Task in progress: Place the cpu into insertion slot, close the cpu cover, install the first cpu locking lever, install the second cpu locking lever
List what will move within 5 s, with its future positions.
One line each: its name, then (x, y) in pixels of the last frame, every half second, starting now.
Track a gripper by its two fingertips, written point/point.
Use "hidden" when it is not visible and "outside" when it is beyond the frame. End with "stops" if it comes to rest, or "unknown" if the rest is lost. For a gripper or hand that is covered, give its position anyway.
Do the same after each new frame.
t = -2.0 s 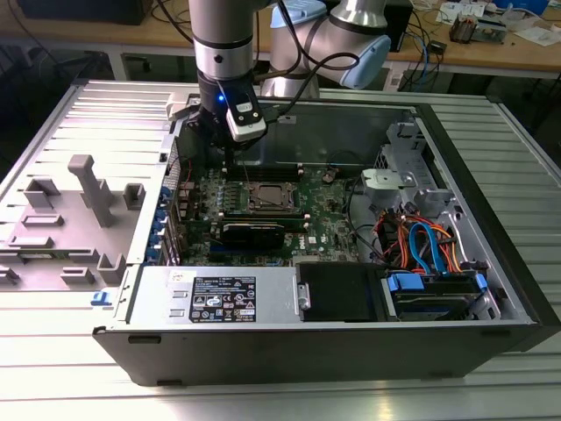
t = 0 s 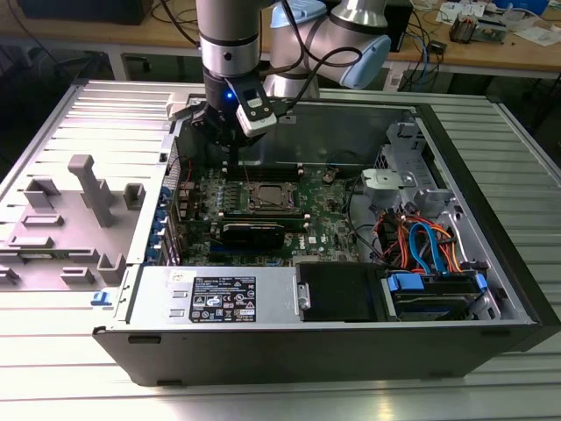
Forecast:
metal CPU locking lever: (246, 172) (247, 172) (247, 172) (247, 172) (247, 172) (248, 172) (248, 172) (249, 172) (250, 172) (253, 172) (263, 173)
gripper: (234, 160)/(234, 160) (234, 160)/(234, 160) (236, 161)/(235, 160) (239, 161)/(239, 161) (241, 161)/(241, 161) (242, 161)/(241, 161) (243, 161)/(242, 161) (244, 161)/(244, 161) stops

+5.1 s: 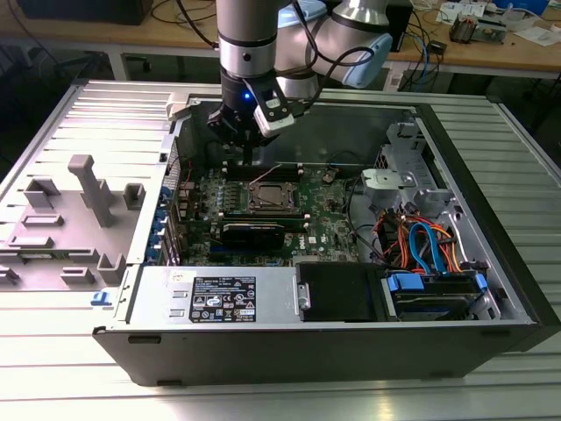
gripper: (248, 161)/(248, 161) (248, 161)/(248, 161) (249, 162)/(248, 162) (253, 163)/(252, 163) (254, 163)/(253, 163) (254, 163)/(253, 163) (254, 163)/(253, 163) (255, 164)/(254, 164) (257, 166)/(257, 166) stops

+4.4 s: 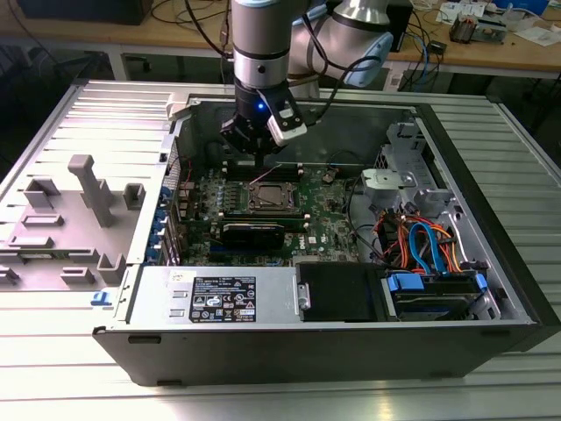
gripper: (259, 167)/(259, 167) (261, 167)/(260, 167) (261, 167)/(260, 167) (261, 169)/(261, 169) (262, 171)/(262, 171) (265, 171)/(264, 171) (268, 173)/(267, 173) (270, 174)/(270, 174) (275, 175)/(274, 175) stops

